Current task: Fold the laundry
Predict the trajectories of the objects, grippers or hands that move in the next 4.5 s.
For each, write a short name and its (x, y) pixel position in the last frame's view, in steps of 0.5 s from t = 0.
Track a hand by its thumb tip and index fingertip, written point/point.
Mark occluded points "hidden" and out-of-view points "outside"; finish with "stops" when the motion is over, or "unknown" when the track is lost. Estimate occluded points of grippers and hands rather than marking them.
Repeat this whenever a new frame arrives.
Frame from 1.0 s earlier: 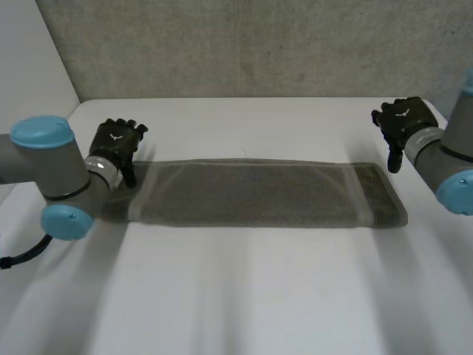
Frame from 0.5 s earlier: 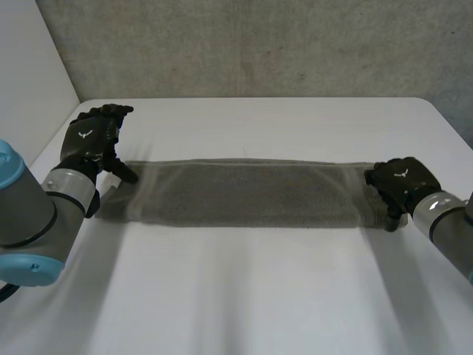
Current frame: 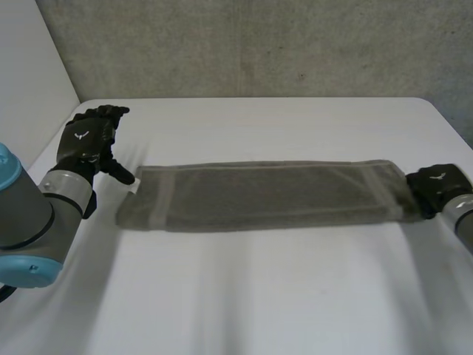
gray-green towel: (272, 196) (272, 196) (272, 196) (277, 197) (298, 200) (290, 203) (270, 206) (256, 209) (246, 211) (235, 214)
left robot hand: (132, 181)/(128, 109) (122, 116)/(121, 27) (130, 126)/(132, 41) (132, 130)/(135, 46) (132, 130)/(134, 47) (131, 130)/(134, 45) (136, 138)/(140, 57) (148, 154)/(154, 77) (165, 174)/(174, 101) (181, 195)/(193, 126)
right robot hand: (429, 216)/(409, 183) outside (421, 223)/(406, 191) (427, 224)/(413, 195) (429, 196)/(414, 171) (315, 140)/(301, 119) (331, 217)/(308, 173) (322, 241)/(297, 184) (296, 228)/(273, 166) (270, 214)/(250, 149)

